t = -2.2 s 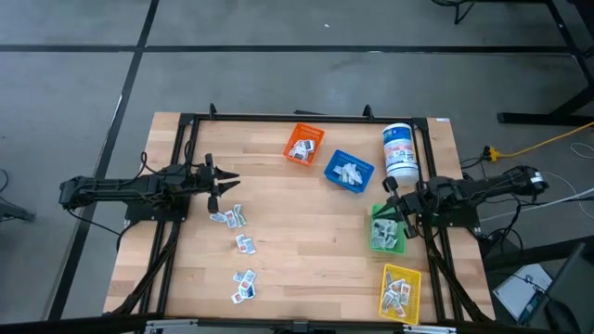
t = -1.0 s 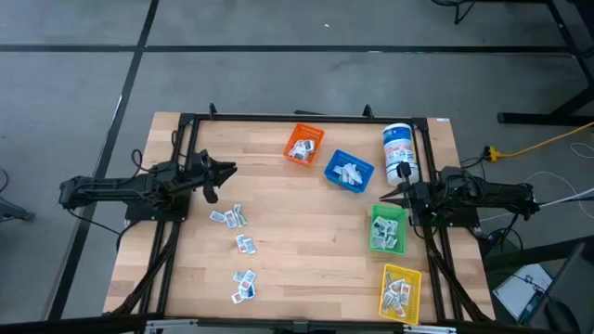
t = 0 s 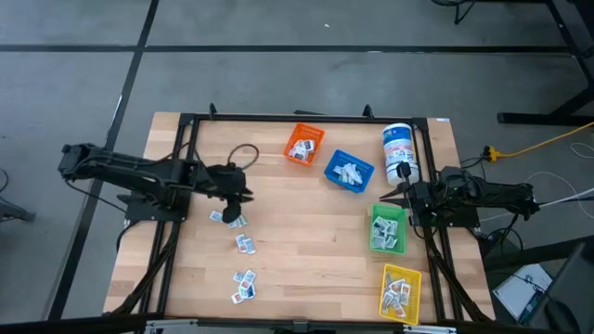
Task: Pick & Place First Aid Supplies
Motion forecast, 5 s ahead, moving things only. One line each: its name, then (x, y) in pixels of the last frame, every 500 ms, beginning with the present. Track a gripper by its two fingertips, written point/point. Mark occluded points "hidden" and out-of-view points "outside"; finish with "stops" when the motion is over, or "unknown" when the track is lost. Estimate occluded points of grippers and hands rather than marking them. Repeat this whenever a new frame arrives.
blue and white packet: (218, 217) hidden hidden hidden hidden hidden (261, 226) (283, 221) (315, 236) (352, 261) (383, 276)
robot's left gripper: (253, 195)/(253, 200) (229, 219)/(230, 223) (225, 224)/(226, 229) (225, 221)/(226, 226) (224, 224)/(224, 224) (236, 231)/(236, 231) (263, 235)/(263, 235) (282, 218)/(282, 218) (312, 241)/(312, 241) (350, 271)/(350, 271) (378, 283)/(378, 283)

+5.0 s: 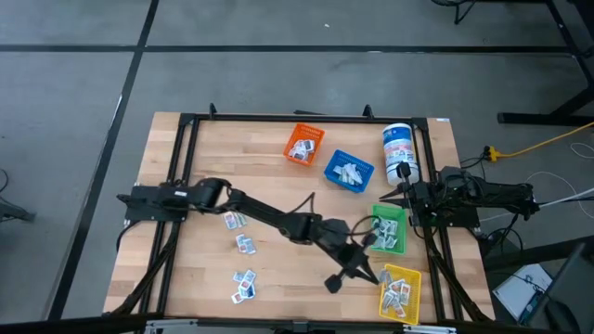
blue and white packet: (383, 276) (391, 273) (388, 280) (388, 284) (389, 287) stops
robot's left gripper: (378, 283)/(378, 283) (388, 279)/(388, 279) (381, 291)/(381, 291) (387, 285)/(387, 285) (388, 283)/(385, 287) (387, 279)/(380, 288) (383, 268)/(377, 276) (366, 260)/(361, 267) (336, 247)/(333, 254) (327, 250)/(325, 257) (327, 248)/(325, 255)
robot's right gripper: (380, 200)/(379, 198) (380, 200)/(379, 198) (380, 200)/(379, 198) (380, 200)/(379, 198) (380, 200)/(379, 198) (380, 200)/(379, 198) (380, 200)/(379, 198) (380, 198)/(379, 196) (377, 194)/(377, 193) (373, 233)/(373, 231) (391, 281)/(389, 279)

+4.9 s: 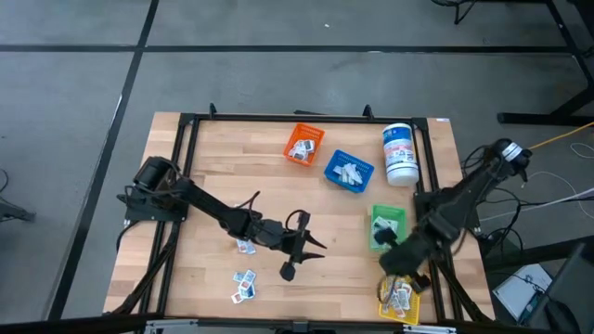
blue and white packet: (391, 290) hidden hidden hidden (367, 282) stops
yellow basket: (400, 293) (400, 293) (390, 292) (379, 290) (371, 289) stops
green basket: (388, 229) (388, 229) (388, 229) (388, 229) (388, 229) (388, 230) (379, 231) (362, 232) (347, 231) (341, 230) (341, 230)
robot's left gripper: (327, 248)/(325, 256) (325, 240)/(323, 247) (323, 238)/(322, 245) (322, 238)/(321, 246) (321, 238)/(319, 245) (320, 238)/(319, 245) (320, 238)/(318, 245) (320, 238)/(318, 245) (319, 237)/(317, 245) (312, 234)/(311, 241) (298, 224)/(297, 232)
robot's right gripper: (386, 273)/(385, 272) (390, 285)/(389, 283) (380, 284)/(379, 283) (345, 286)/(344, 285) (351, 267)/(350, 266) (380, 240)/(379, 238) (373, 238)/(372, 236) (340, 238)/(339, 236) (326, 228)/(325, 227) (350, 190)/(349, 189) (350, 174)/(350, 172)

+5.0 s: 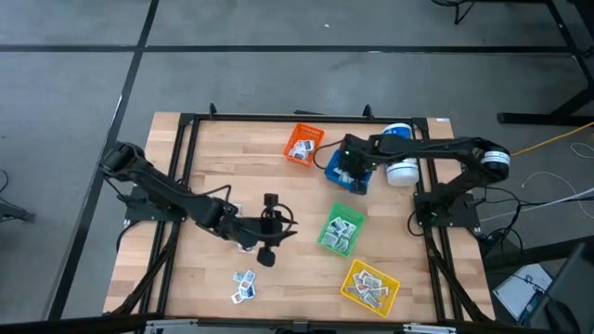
blue basket: (349, 171) (349, 171) (326, 183) stops
orange basket: (303, 145) (303, 145) (303, 145) (303, 145) (303, 145) (298, 146) (287, 155) stops
robot's left gripper: (298, 224)/(297, 232) (289, 218)/(289, 225) (286, 217)/(286, 225) (276, 207)/(275, 215) (267, 200)/(267, 208) (267, 199)/(267, 207) (265, 199)/(265, 207) (258, 201)/(258, 208) stops
robot's right gripper: (350, 174)/(350, 172) (331, 176)/(332, 174) (304, 189)/(304, 188) (294, 164)/(294, 163) (304, 152)/(304, 151) (289, 158)/(290, 157) (266, 177)/(266, 176) (290, 190)/(290, 190) (316, 198)/(316, 197) (352, 203)/(352, 201) (360, 212)/(360, 211)

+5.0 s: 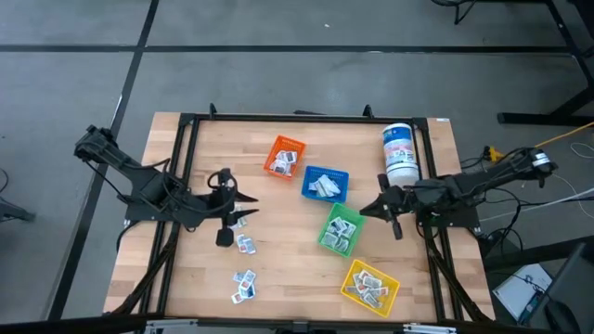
robot's left gripper: (258, 201)/(258, 209) (264, 202)/(264, 209) (265, 198)/(266, 206) (264, 198)/(266, 206) (264, 222)/(264, 229) (243, 209)/(246, 215) (242, 207)/(245, 212) (231, 206)/(234, 211) (234, 203)/(237, 208) stops
robot's right gripper: (360, 212)/(360, 211) (372, 210)/(371, 208) (376, 201)/(376, 199) stops

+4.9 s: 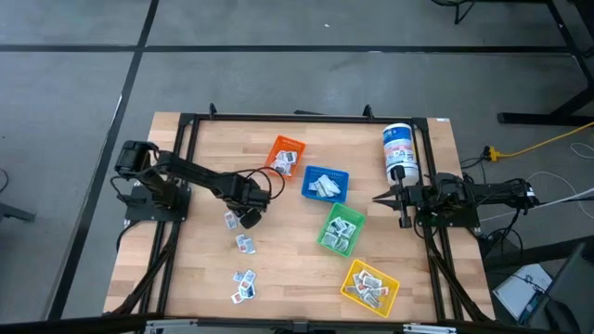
green and white packet: hidden hidden hidden hidden (307, 195) (317, 183) stops
robot's left gripper: (238, 203)/(241, 208) (238, 206)/(240, 209) (243, 204)/(243, 204) (272, 200)/(272, 200) (307, 185)/(307, 185) (318, 177)/(318, 177) (320, 169)/(320, 169) (319, 166)/(321, 171) (319, 187)/(321, 194) (296, 213)/(298, 220) (279, 230)/(280, 238)

